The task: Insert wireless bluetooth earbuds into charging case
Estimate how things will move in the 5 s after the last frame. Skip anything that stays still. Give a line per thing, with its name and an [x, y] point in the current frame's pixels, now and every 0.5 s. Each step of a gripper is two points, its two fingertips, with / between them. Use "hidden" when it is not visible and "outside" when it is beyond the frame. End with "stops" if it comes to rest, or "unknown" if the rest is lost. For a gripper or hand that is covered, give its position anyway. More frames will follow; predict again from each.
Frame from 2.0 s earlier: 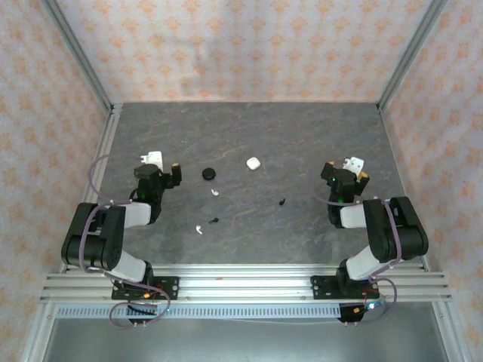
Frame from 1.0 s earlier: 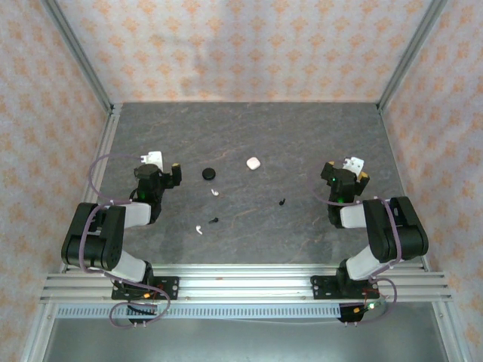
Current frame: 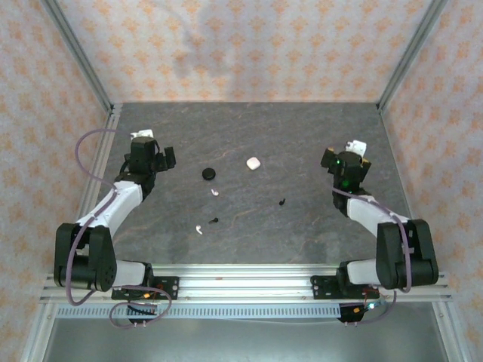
white charging case: [254, 163] [254, 163] [254, 163] [254, 163] [254, 163] [254, 166] [256, 174] [249, 147] [250, 145] [252, 143] [252, 136]
robot's left gripper: [139, 154]/[167, 150] [174, 168]/[198, 163] [190, 174]/[213, 170] [174, 194]/[198, 191] [167, 205]/[191, 203] [167, 204]/[190, 201] [183, 185]/[204, 183] [217, 164]/[232, 164] [241, 155]/[253, 155] [255, 146]/[257, 147] [255, 139]/[256, 139]
robot's right gripper: [331, 153]/[358, 157] [305, 168]/[327, 170] [264, 171]/[284, 167] [249, 161]/[268, 156] [245, 165]/[260, 160] [247, 167]/[257, 165] [249, 174]/[259, 174] [243, 143]/[253, 147] [246, 142]/[255, 147] [247, 139]/[256, 145] [272, 114]/[282, 125]

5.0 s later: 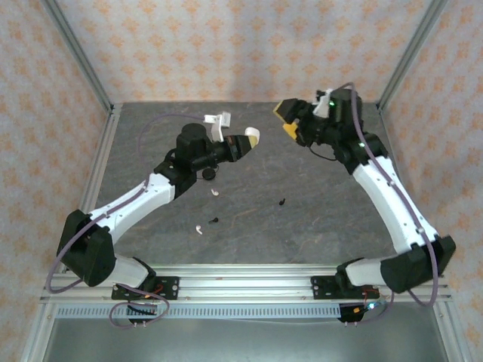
white charging case: [252, 136] [258, 113] [260, 112] [259, 116] [258, 120] [257, 123] [256, 123] [251, 132] [236, 141] [202, 160] [166, 179]
robot's left gripper: [255, 139]/[256, 139] [261, 116]/[262, 116] [263, 115]/[264, 115] [263, 117]/[264, 117] [243, 119]/[250, 119] [256, 127]/[261, 128] [258, 127]/[258, 127] [252, 139]/[253, 139] [242, 145]/[242, 146] [200, 169]/[201, 169] [166, 189]/[166, 189]
robot's right gripper: [273, 113]/[283, 124] [266, 101]/[268, 108] [260, 105]/[259, 109] [258, 111]/[258, 112] [257, 119]/[258, 120] [255, 120]/[255, 120] [254, 120]/[255, 119] [255, 125]/[257, 125] [257, 125]/[259, 127] [250, 149]/[258, 150] [213, 212]/[223, 210]

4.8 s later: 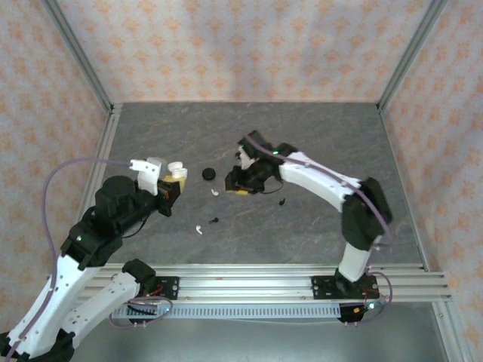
white charging case: [177, 172] [148, 190] [141, 193] [140, 195] [141, 196] [144, 198] [152, 194] [173, 181] [188, 164] [196, 153] [198, 145]
white earbud: [198, 229] [198, 229] [198, 229] [198, 229] [199, 230] [201, 230] [206, 215] [211, 185] hidden hidden hidden
robot's left gripper: [179, 179]/[179, 179] [149, 196]/[150, 196] [142, 200]/[143, 201] [142, 202]/[142, 202] [142, 203]/[143, 203] [145, 204]/[145, 204] [152, 201]/[153, 202] [175, 188]/[176, 188] [191, 170]/[191, 170] [197, 157]/[198, 157] [201, 150]/[202, 151]
robot's right gripper: [226, 191]/[235, 191] [198, 219]/[207, 216] [196, 229]/[205, 223] [195, 230]/[204, 224] [195, 232]/[203, 227] [198, 231]/[203, 227] [204, 218]/[208, 216] [209, 183]/[213, 182] [215, 150]/[220, 149] [213, 133]/[218, 132] [201, 133]/[206, 133]

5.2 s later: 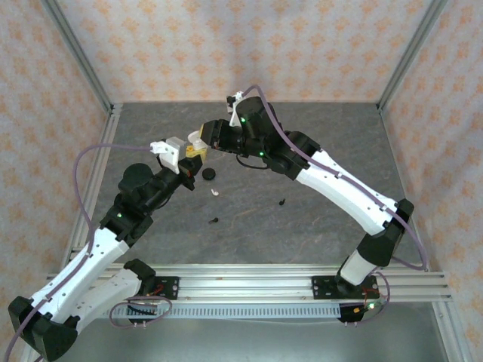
robot's right gripper: [201, 133]/[205, 134] [200, 134]/[204, 134] [200, 136]/[205, 136] [198, 144]/[207, 143] [202, 123]/[213, 123] [204, 131]/[210, 132] [203, 136]/[207, 137] [201, 139]/[207, 140] [201, 139]/[207, 141] stops

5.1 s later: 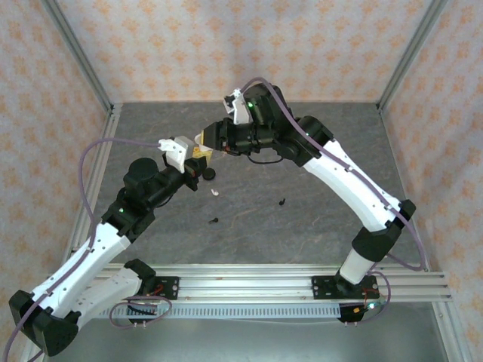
white charging case: [205, 144] [205, 144] [205, 145] [205, 145] [205, 145] [205, 144] [205, 139] [202, 132] [203, 128] [206, 126] [209, 130]
white earbud: hidden [210, 143] hidden hidden hidden [210, 142] [208, 136] [201, 129] [202, 125] [205, 123] [208, 127]
robot's left gripper: [207, 150]/[207, 150] [207, 150]/[207, 150] [207, 150]/[208, 151] [207, 150]/[208, 151] [208, 150]/[209, 151] [208, 151]/[209, 152] [207, 143]/[208, 144] [206, 136]/[206, 136] [206, 134]/[207, 134] [206, 129]/[211, 133] [209, 131]/[215, 135]
robot's right gripper: [201, 144]/[207, 144] [207, 139]/[214, 139] [204, 142]/[212, 142] [200, 145]/[208, 145] [200, 147]/[208, 147] [211, 135]/[222, 137] [202, 129]/[210, 134] [203, 124]/[207, 129] [206, 122]/[208, 125] [210, 120]/[211, 121] [212, 126]/[213, 127]

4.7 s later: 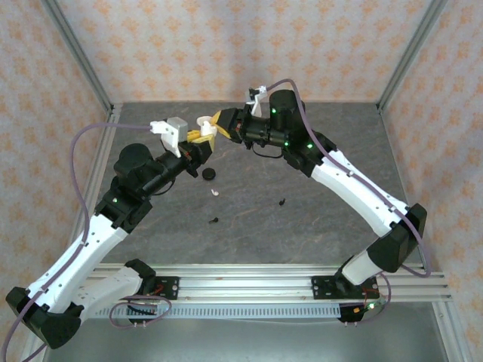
white charging case: [208, 129] [210, 131] [208, 140] [188, 163] [174, 183] [176, 187] [177, 187] [182, 184] [186, 181] stops
white earbud: [207, 125] [208, 128] [206, 137] [187, 161] [173, 182] [175, 185] [177, 186] [182, 182] [186, 178] stops
robot's left gripper: [206, 132]/[212, 135] [212, 132]/[216, 135] [209, 141]/[212, 144] [182, 171]/[186, 174] [174, 185]/[178, 188] [177, 188]/[180, 191] [179, 189]/[182, 191] [183, 187]/[187, 189] [188, 182]/[192, 184] stops
robot's right gripper: [211, 123]/[212, 124] [214, 126]/[215, 127] [215, 129]/[222, 132] [216, 147]/[225, 147] [213, 195]/[218, 194] [207, 205]/[211, 204] [218, 195]/[222, 195] [226, 185]/[233, 187] [216, 187]/[223, 190] [212, 192]/[217, 194] [209, 191]/[215, 193]

